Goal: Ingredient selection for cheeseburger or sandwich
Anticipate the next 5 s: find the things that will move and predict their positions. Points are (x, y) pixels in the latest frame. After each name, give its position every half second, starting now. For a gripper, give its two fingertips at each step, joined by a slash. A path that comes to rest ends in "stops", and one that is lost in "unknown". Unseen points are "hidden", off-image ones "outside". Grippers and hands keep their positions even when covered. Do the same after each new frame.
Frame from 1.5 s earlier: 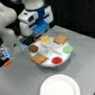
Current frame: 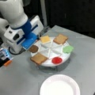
gripper: (28, 50)/(38, 40) (25, 53)/(33, 41) (27, 56)/(33, 44) (29, 61)/(35, 49) (31, 63)/(37, 51) (33, 63)/(39, 52) (34, 63)/(38, 51) (33, 61)/(36, 50) (33, 62)/(35, 51) (33, 64)/(36, 52) (35, 63)/(37, 52)

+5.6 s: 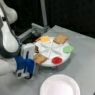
bread slice: (39, 59) (39, 59) (40, 59) (40, 60) (40, 61) (46, 71) (52, 80) (57, 88) (60, 92) (60, 92) (60, 92)
gripper: (36, 63)/(38, 52) (37, 61)/(38, 54) (36, 59)/(37, 58) (33, 60)/(34, 58) (37, 62)/(37, 60) (47, 76)/(48, 74) (51, 85)/(52, 83) (54, 88)/(54, 87) (57, 93)/(57, 91) (57, 93)/(58, 91) outside/(60, 87)

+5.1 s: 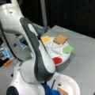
gripper: outside/(60, 87) outside/(60, 85) outside/(58, 93) (50, 88)/(61, 76) (46, 66)/(58, 56) (45, 49)/(56, 41) (46, 47)/(56, 39) (50, 47)/(58, 40) (49, 47)/(57, 40) (47, 49)/(55, 42) (46, 50)/(54, 43)

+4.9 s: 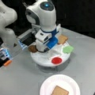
bread slice: (61, 39) (61, 39) (61, 39) (61, 39) (59, 39) (57, 38) (54, 37) hidden hidden hidden (46, 38)
brown burger patty: (33, 49) (33, 49) (33, 49) (33, 49) (33, 50) (33, 52) (33, 54) (35, 57) (36, 58) (37, 59) (37, 60)
yellow cheese slice: hidden hidden hidden hidden hidden (40, 41) (39, 42) (37, 44) (36, 46) (35, 47) (35, 47)
green lettuce leaf: (68, 49) (68, 49) (68, 49) (68, 49) (68, 48) (67, 46) (66, 44) (65, 43) (63, 41) (62, 41) (61, 40)
red tomato slice: (57, 61) (57, 61) (57, 61) (57, 61) (58, 60) (61, 59) (64, 57) (65, 55) (67, 53) (67, 52) (68, 51)
gripper: (46, 50)/(54, 43) (46, 51)/(54, 44) (45, 53)/(53, 46) (46, 53)/(54, 47) (46, 54)/(53, 47) (48, 55)/(52, 47) (49, 55)/(51, 47) (52, 55)/(50, 47) (53, 55)/(50, 47) (54, 54)/(50, 47) (54, 54)/(50, 47)

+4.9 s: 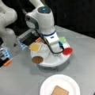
bread slice: (46, 38) (46, 38) (45, 39) (44, 39) stops
brown burger patty: (37, 60) (38, 60) (39, 61) (40, 61) (40, 61) (41, 61) (41, 61) stops
yellow cheese slice: (35, 47) (34, 48) (34, 49) (34, 49) (34, 50) (34, 50) (34, 50) (34, 49) (34, 49) (34, 49) hidden
green lettuce leaf: (61, 40) (61, 40) (60, 39) (59, 39) (59, 39) (59, 39) (59, 39) hidden (59, 39) stops
red tomato slice: (68, 51) (68, 51) (68, 50) (68, 49) stops
gripper: (54, 54)/(50, 47) (54, 54)/(49, 47) (55, 54)/(49, 48) (56, 53)/(49, 48) (56, 53)/(49, 48) (54, 54)/(49, 48) (53, 53)/(49, 47) (57, 51)/(53, 43) (53, 48)/(53, 40) (42, 49)/(48, 41) (33, 54)/(42, 46)

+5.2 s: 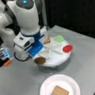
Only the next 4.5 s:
gripper: (30, 57)/(40, 48) (27, 60)/(38, 51) (29, 61)/(38, 51) (29, 66)/(37, 55) (33, 69)/(39, 58) (32, 69)/(38, 57) (35, 66)/(40, 54) (36, 65)/(41, 54) (38, 65)/(43, 54) (38, 66)/(43, 55)

